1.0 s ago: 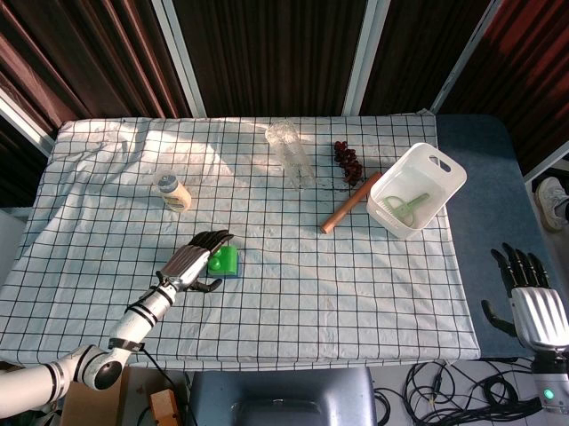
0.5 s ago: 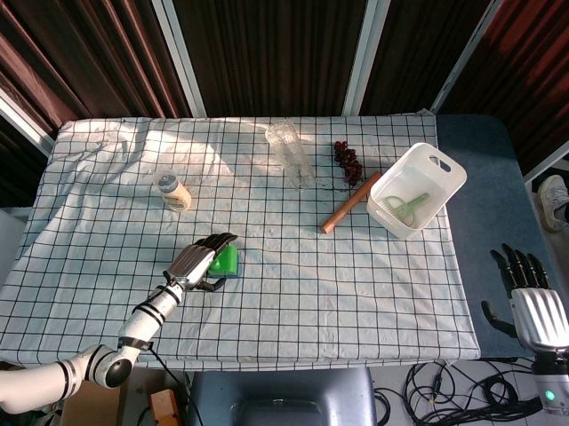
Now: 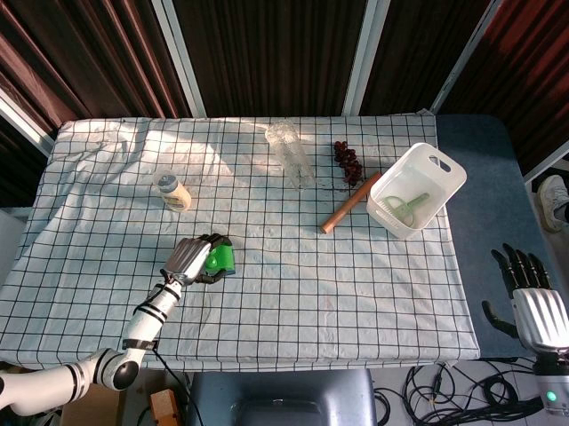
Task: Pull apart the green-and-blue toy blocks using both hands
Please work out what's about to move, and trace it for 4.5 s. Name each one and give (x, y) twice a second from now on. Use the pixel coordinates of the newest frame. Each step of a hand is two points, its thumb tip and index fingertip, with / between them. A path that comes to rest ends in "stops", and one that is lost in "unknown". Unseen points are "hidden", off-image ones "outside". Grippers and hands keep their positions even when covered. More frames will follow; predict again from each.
green toy block: (219, 258) (218, 266) (224, 269) (232, 268) (234, 269) (234, 270) (235, 271) (226, 267) (189, 260) (187, 258)
blue toy block: (222, 264) (231, 271) (241, 273) (248, 271) (250, 272) (250, 273) (251, 274) (266, 267) (310, 257) (328, 254)
left robot hand: (224, 272)/(230, 244) (223, 282)/(228, 250) (230, 285)/(234, 252) (237, 284)/(242, 251) (239, 284)/(244, 252) (239, 286)/(244, 253) (241, 288)/(245, 255) (231, 283)/(237, 251) (194, 273)/(197, 243) (190, 286)/(189, 242)
right robot hand: (485, 302)/(493, 250) (421, 293)/(418, 240) (342, 288)/(328, 234) (289, 288)/(273, 235) (275, 290)/(261, 240) (267, 293)/(253, 247) (264, 292)/(254, 253) (281, 283)/(269, 250) (323, 271)/(312, 241) (347, 273)/(332, 230)

